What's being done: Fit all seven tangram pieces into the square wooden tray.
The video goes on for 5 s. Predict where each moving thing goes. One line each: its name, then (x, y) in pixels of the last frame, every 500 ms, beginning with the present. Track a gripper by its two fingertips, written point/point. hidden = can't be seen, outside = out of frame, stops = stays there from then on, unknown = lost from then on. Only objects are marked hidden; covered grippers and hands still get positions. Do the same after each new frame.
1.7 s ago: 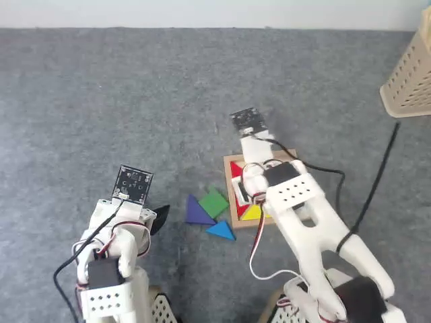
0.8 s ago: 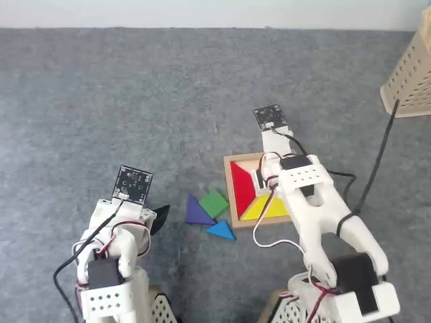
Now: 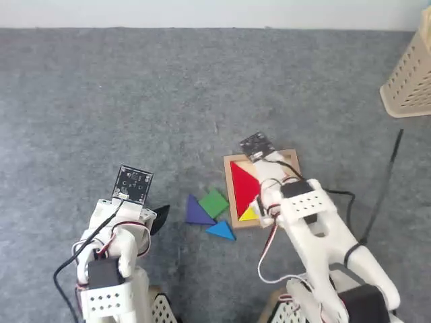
right gripper: (271, 207)/(280, 202) (271, 192)/(279, 187) (272, 180)/(281, 176) (276, 176)/(285, 172) (273, 175)/(283, 171) (249, 182)/(262, 175) (214, 202)/(231, 189) (206, 210)/(225, 195) (207, 213)/(224, 198) (209, 212)/(223, 198) (242, 187)/(257, 175)

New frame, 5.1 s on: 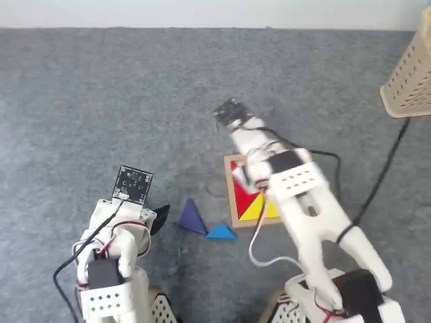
right gripper: (253, 180)/(268, 168) (258, 180)/(273, 166) (259, 178)/(274, 166) (258, 178)/(275, 165) (266, 175)/(283, 162) (243, 204)/(257, 188) (227, 228)/(235, 209) (223, 237)/(227, 217) (221, 238)/(224, 218) (219, 239)/(222, 219) (218, 240)/(220, 220)

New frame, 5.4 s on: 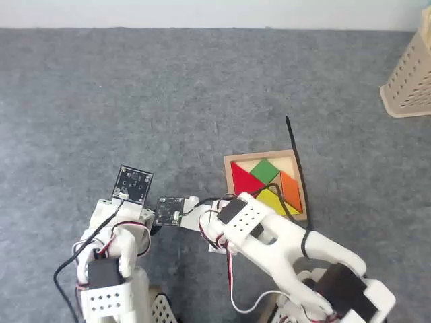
small blue triangle: hidden (215, 232) hidden hidden hidden hidden (249, 198) (261, 184) hidden (251, 160) (251, 167)
right gripper: (215, 238)/(218, 219) (217, 237)/(220, 220) (215, 238)/(217, 222) (212, 238)/(213, 224) (209, 239)/(210, 226) (225, 226)/(227, 213) (245, 208)/(251, 196) (260, 191)/(269, 180) (250, 162)/(260, 152) (246, 156)/(259, 156) (245, 162)/(258, 166)

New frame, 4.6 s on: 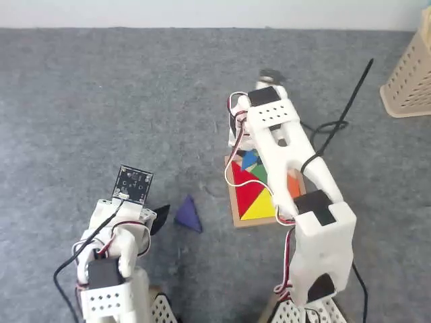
small blue triangle: (251, 160) (251, 169) (254, 173) (255, 174) hidden hidden hidden hidden hidden hidden (248, 164)
right gripper: (245, 155)/(259, 159) (245, 164)/(258, 168) (243, 166)/(260, 171) (245, 160)/(263, 160) (254, 177)/(267, 170) (253, 177)/(265, 170) (250, 172)/(261, 165) (252, 165)/(263, 159) (245, 170)/(258, 163) (215, 194)/(231, 184) (189, 215)/(207, 200)

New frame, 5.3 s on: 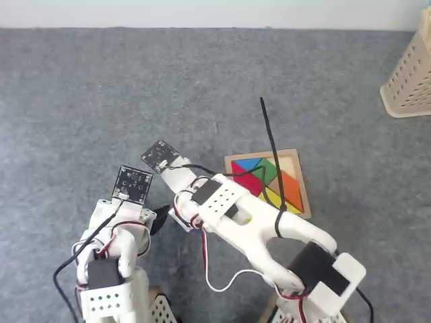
purple triangle: (189, 216) (189, 216) hidden hidden hidden (204, 209) hidden hidden hidden (204, 211) (216, 205)
left gripper: (132, 199)/(170, 205) (131, 209)/(172, 215) stops
right gripper: (187, 217)/(205, 201) (187, 217)/(205, 201) (191, 219)/(208, 204) (191, 220)/(207, 205) (203, 207)/(218, 195) (215, 201)/(230, 189) (197, 217)/(214, 202) (196, 219)/(213, 204) (194, 217)/(210, 203) (198, 209)/(212, 198) (213, 199)/(227, 189)

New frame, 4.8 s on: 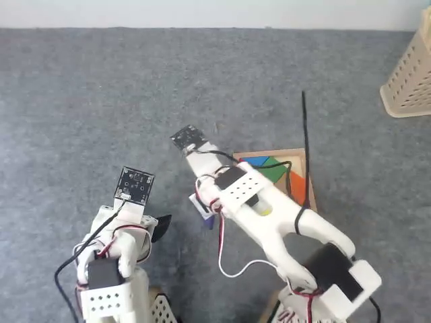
purple triangle: (210, 209) (226, 200) (238, 201) hidden (299, 166) (297, 165) (290, 161) (290, 160) (291, 161) (292, 162) hidden
right gripper: (207, 204)/(221, 193) (222, 193)/(237, 182) (234, 194)/(249, 182) (272, 177)/(284, 164) (289, 166)/(300, 152) (291, 164)/(301, 149) (283, 162)/(293, 147) (282, 161)/(293, 145) (284, 161)/(295, 147) (286, 161)/(297, 150) (289, 165)/(299, 155)

